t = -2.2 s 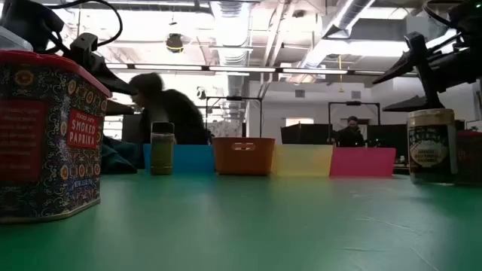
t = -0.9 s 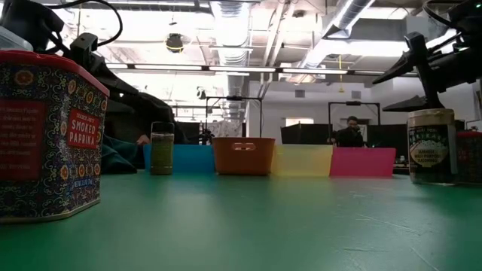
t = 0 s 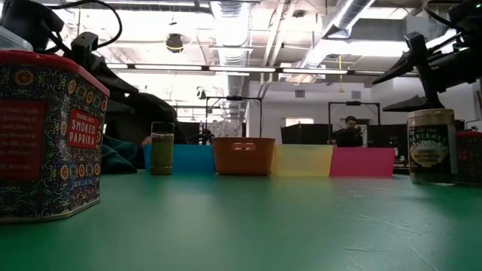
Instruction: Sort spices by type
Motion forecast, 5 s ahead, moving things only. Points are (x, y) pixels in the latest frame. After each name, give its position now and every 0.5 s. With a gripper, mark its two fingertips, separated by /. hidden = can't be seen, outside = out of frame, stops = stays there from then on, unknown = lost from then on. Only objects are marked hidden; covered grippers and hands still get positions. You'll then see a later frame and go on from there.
robot's left gripper: (132, 113)/(135, 97) (134, 108)/(138, 89) (137, 84)/(141, 65) (146, 47)/(153, 31) (144, 36)/(154, 18) (146, 34)/(156, 15) (146, 33)/(156, 12) (146, 33)/(156, 13) (145, 34)/(155, 14) (142, 37)/(152, 17) (141, 38)/(151, 19)
robot's right gripper: (371, 84)/(382, 110) (371, 84)/(382, 110) (377, 61)/(377, 90) (366, 54)/(369, 74) (372, 74)/(369, 87) (406, 87)/(394, 95) (433, 79)/(402, 90) (446, 93)/(410, 102) (449, 102)/(411, 110) (453, 106)/(413, 116) (469, 132)/(423, 137)

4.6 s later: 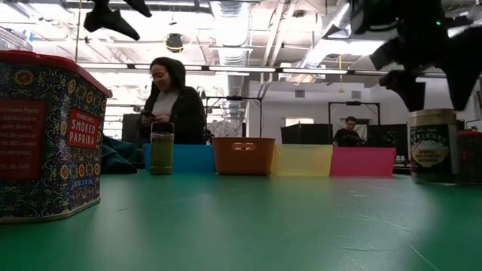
glass seasoning jar with gold lid: (433, 147) (438, 146) (414, 130) (341, 109) (306, 119) (302, 139) (307, 149) stops
robot's left gripper: (141, 38)/(151, 19) (141, 38)/(151, 19) (141, 38)/(151, 19) (140, 36)/(149, 15) (137, 38)/(146, 15) (135, 42)/(147, 23) (135, 42)/(147, 23) (135, 42)/(146, 22) (128, 45)/(137, 25) (128, 43)/(134, 21) (84, 75)/(81, 58)
robot's right gripper: (463, 114)/(420, 123) (464, 135)/(422, 139) (437, 122)/(407, 127) (340, 106)/(329, 112) (303, 108)/(302, 110) (303, 132)/(306, 132) (294, 133)/(296, 132) (295, 104)/(300, 108) outside/(317, 28) outside/(358, 10) outside/(336, 21)

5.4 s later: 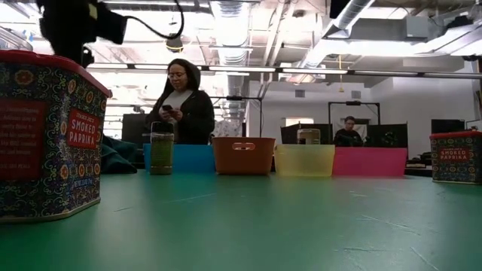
glass seasoning jar with gold lid: hidden hidden hidden hidden (112, 133) (158, 123) (244, 104) (276, 110) (290, 120) (285, 139) (291, 149)
robot's left gripper: (81, 94)/(77, 82) (81, 108)/(77, 93) (90, 118)/(72, 111) (94, 125)/(73, 121) (97, 126)/(82, 118) (168, 111)/(158, 102) (249, 95)/(250, 84) (293, 92)/(300, 84) (285, 111)/(295, 108) (281, 128)/(289, 127) (285, 122)/(294, 120)
robot's right gripper: (337, 0)/(334, 21) outside/(329, 19) outside/(324, 19) outside/(324, 19) (332, 2)/(333, 22) outside/(335, 16) (343, 2)/(345, 22) (364, 13)/(374, 32) (346, 8)/(359, 30) (342, 14)/(356, 33) (340, 15)/(354, 34)

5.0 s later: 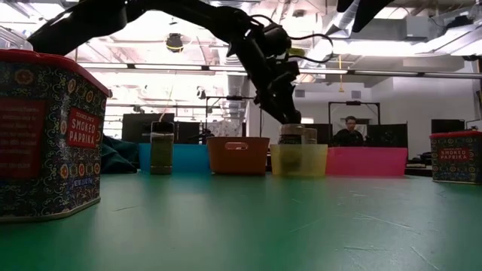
robot's left gripper: (285, 121)/(294, 119) (248, 77)/(253, 65) (126, 21)/outside (76, 11)/outside (40, 24)/outside (14, 37)/outside (21, 60)/outside outside outside outside outside
robot's right gripper: (340, 15)/(354, 34) (346, 7)/(363, 24) (331, 14)/(349, 27) (324, 24)/(339, 34) (329, 14)/(339, 26) outside/(324, 16) stops

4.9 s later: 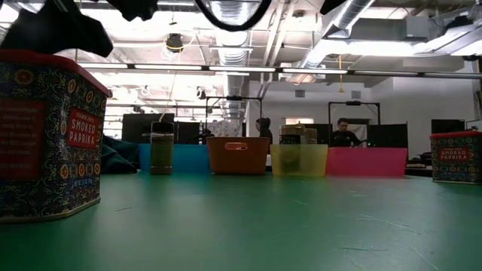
glass seasoning jar with gold lid: hidden hidden hidden hidden hidden (19, 87) (77, 80) (177, 96) (231, 97) (259, 95) (269, 89)
robot's left gripper: outside outside outside outside outside outside (66, 62)/(30, 26) (165, 95)/(162, 78) (233, 90)/(235, 76) (267, 79)/(274, 67) (260, 93)/(268, 79)
robot's right gripper: outside/(321, 15) outside/(320, 15) outside/(320, 15) outside/(320, 15) outside/(320, 15) outside/(320, 15) outside/(320, 15) (318, 5)/(329, 20) (338, 32)/(360, 43) (342, 63)/(368, 70) (329, 62)/(349, 68)

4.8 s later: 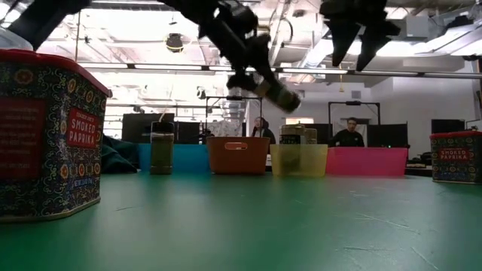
glass seasoning jar with gold lid: (276, 93) (257, 81) (235, 120) (205, 137) (227, 142) stops
robot's left gripper: (265, 94)/(275, 83) (245, 82)/(248, 68) (219, 120)/(214, 107) (193, 133)/(179, 121) (194, 132)/(181, 121) (195, 83)/(195, 72) (163, 59)/(168, 46) (153, 50)/(159, 34) (152, 50)/(157, 37) (151, 51)/(155, 39) (147, 53)/(151, 41)
robot's right gripper: (335, 69)/(357, 73) (328, 56)/(344, 65) (335, 52)/(350, 66) (348, 39)/(364, 59) (346, 36)/(363, 56) (314, 20)/(329, 47) (262, 49)/(269, 67) (216, 66)/(229, 84) (210, 90)/(221, 102) (215, 101)/(224, 111) (217, 134)/(226, 142)

